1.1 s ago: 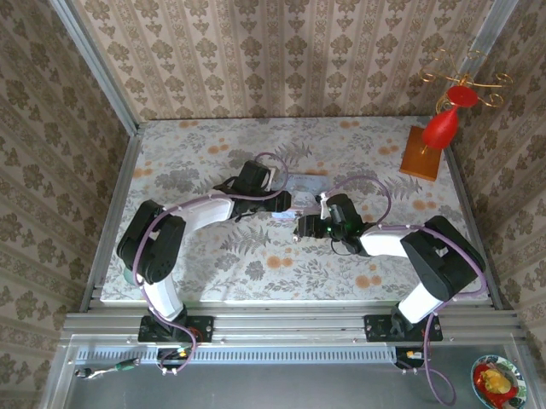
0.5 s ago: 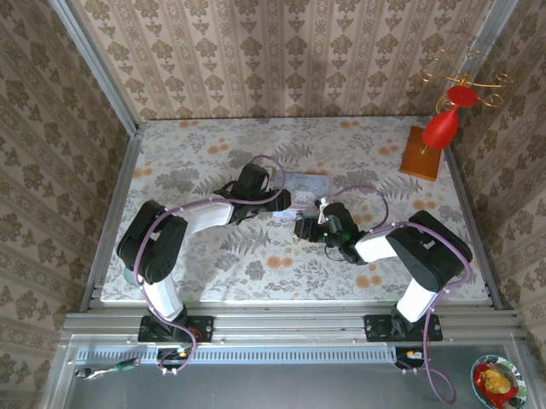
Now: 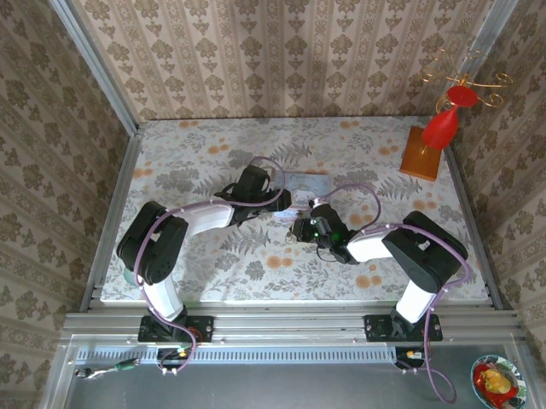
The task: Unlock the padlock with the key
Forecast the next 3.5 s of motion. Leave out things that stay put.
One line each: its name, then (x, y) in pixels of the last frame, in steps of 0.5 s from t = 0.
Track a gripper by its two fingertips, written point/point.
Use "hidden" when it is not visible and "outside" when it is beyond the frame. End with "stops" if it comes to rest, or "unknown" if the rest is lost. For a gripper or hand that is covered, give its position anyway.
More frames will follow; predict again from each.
small padlock with key: (298, 223) (300, 224) (307, 222) (318, 227) (330, 238) (334, 249) stops
robot's left gripper: (273, 200)/(288, 199) (274, 200)/(288, 199) (276, 202)/(291, 200) (270, 202)/(287, 201) (212, 208)/(236, 207) (187, 212)/(214, 210) (169, 205)/(202, 202) (167, 196)/(198, 198)
robot's right gripper: (296, 226)/(298, 226) (305, 225)/(306, 226) (313, 218)/(314, 219) (321, 218)/(322, 219) (332, 236)/(334, 236) (337, 248)/(341, 248) (340, 232)/(355, 232) (364, 201)/(389, 199)

